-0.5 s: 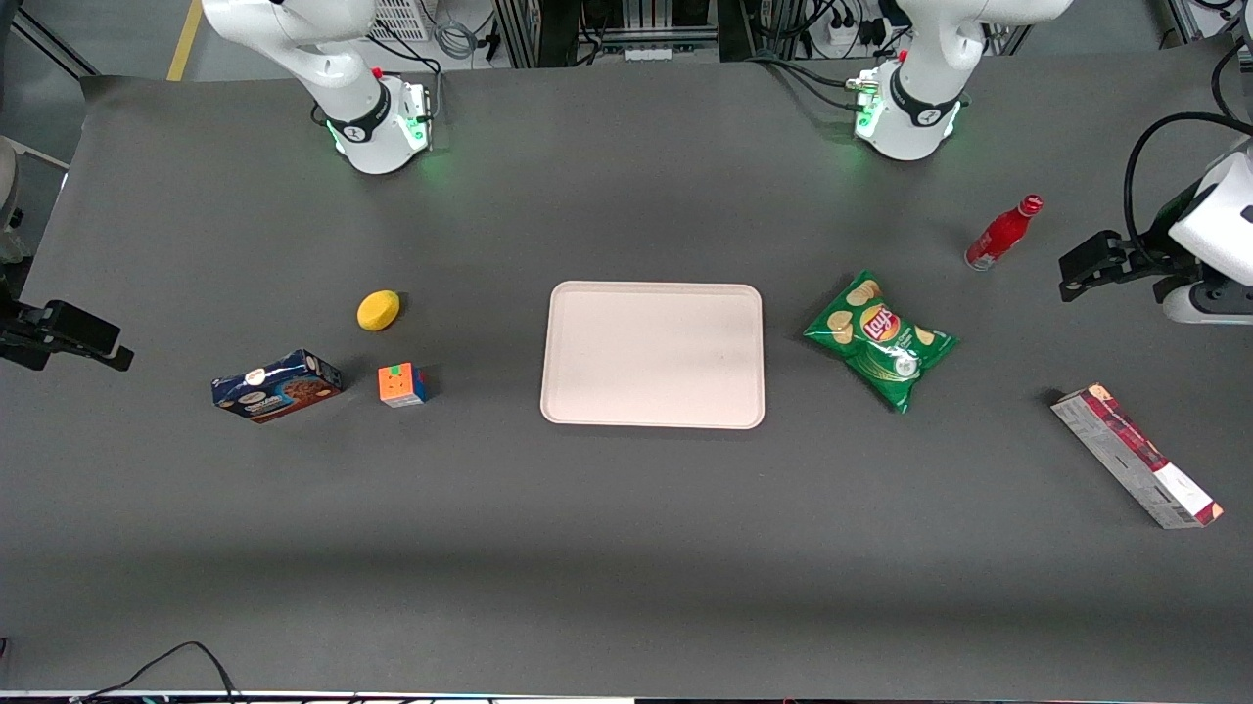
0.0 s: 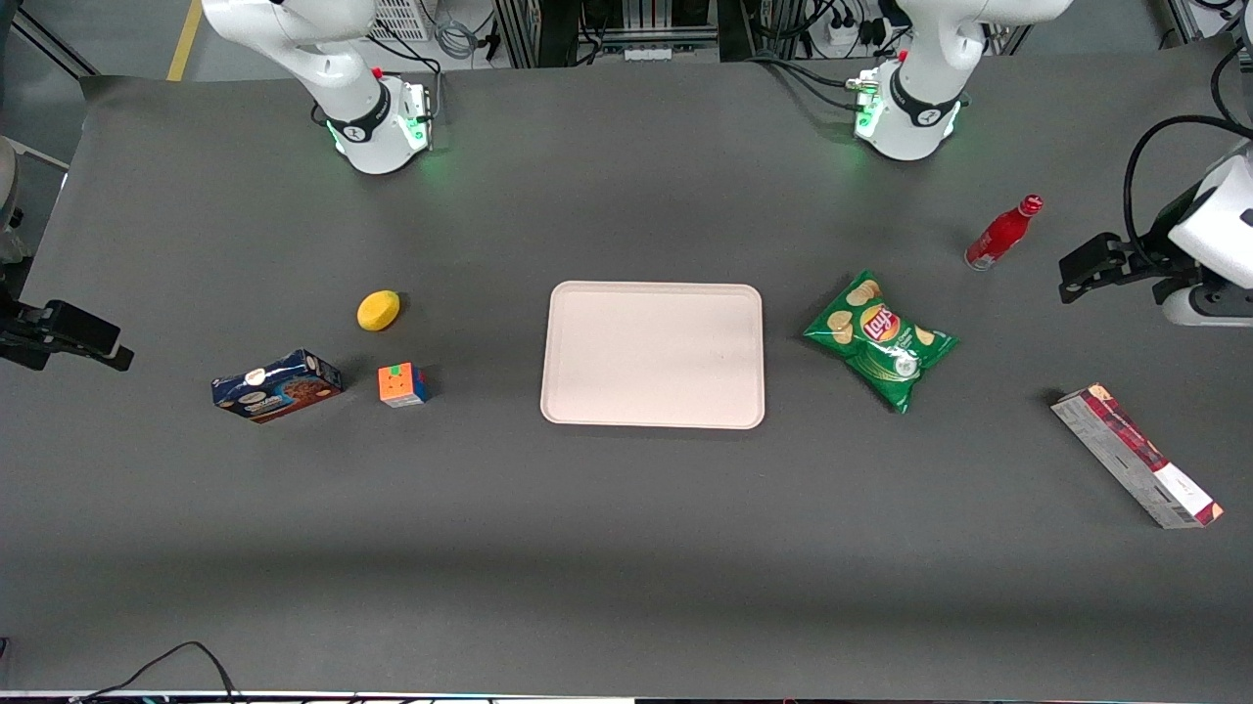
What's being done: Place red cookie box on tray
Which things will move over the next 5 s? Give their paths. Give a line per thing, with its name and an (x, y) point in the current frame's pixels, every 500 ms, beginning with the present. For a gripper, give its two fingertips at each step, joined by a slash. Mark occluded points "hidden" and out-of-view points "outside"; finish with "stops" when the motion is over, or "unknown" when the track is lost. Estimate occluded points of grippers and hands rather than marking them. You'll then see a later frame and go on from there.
red cookie box: (1137, 456) (1137, 456) (1137, 456) (1137, 456) (1137, 457) (1134, 465) (1129, 464) (1107, 477) (993, 458) (824, 422) (747, 399)
gripper: (1064, 295)/(1151, 297) (1133, 360)/(1213, 347) (1158, 449)/(1220, 425) (1155, 468)/(1203, 441) (1111, 480)/(1145, 460) (1126, 476)/(1141, 469) (1127, 469)/(1132, 467) (1115, 481)/(1120, 481) (1002, 469)/(1007, 470) (816, 424)/(821, 426) (743, 402)/(748, 403)

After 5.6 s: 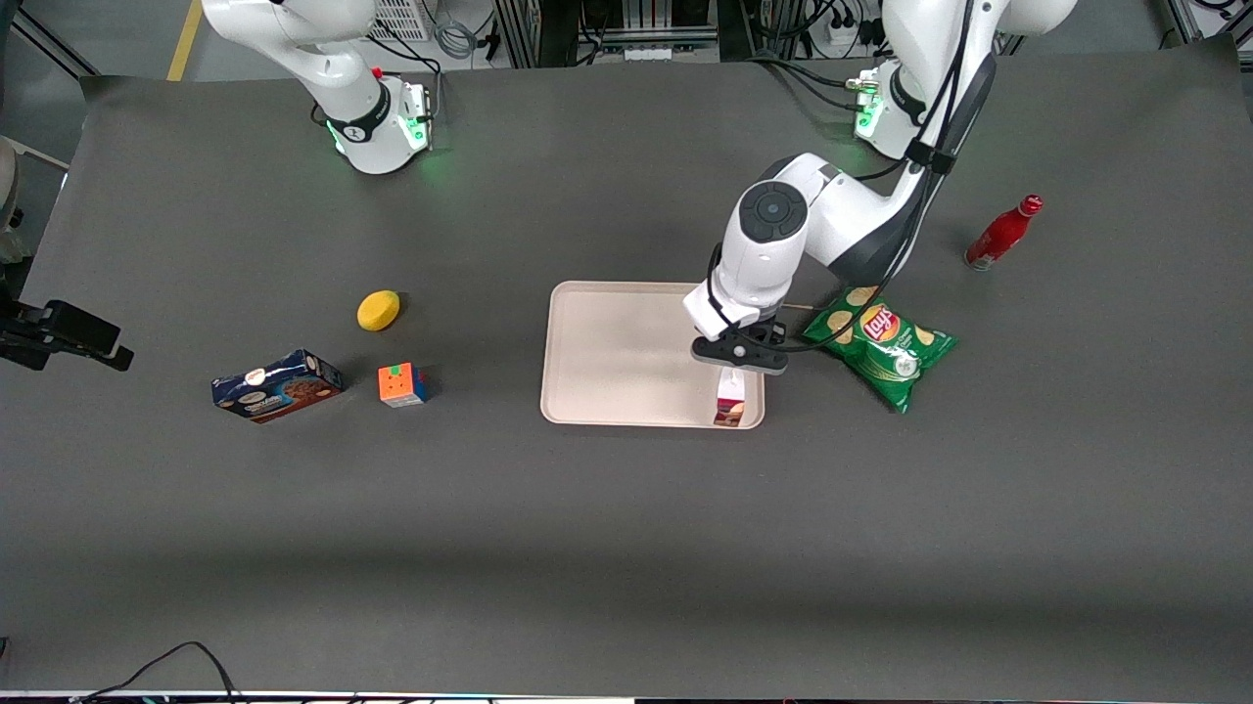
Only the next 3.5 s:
gripper: (730, 351)/(734, 352) (730, 348)/(734, 348) (729, 350)/(733, 350) (728, 352)/(737, 353) (726, 379)/(779, 382) (919, 435)/(991, 440) (1115, 370)/(1203, 374) (1159, 288)/outside

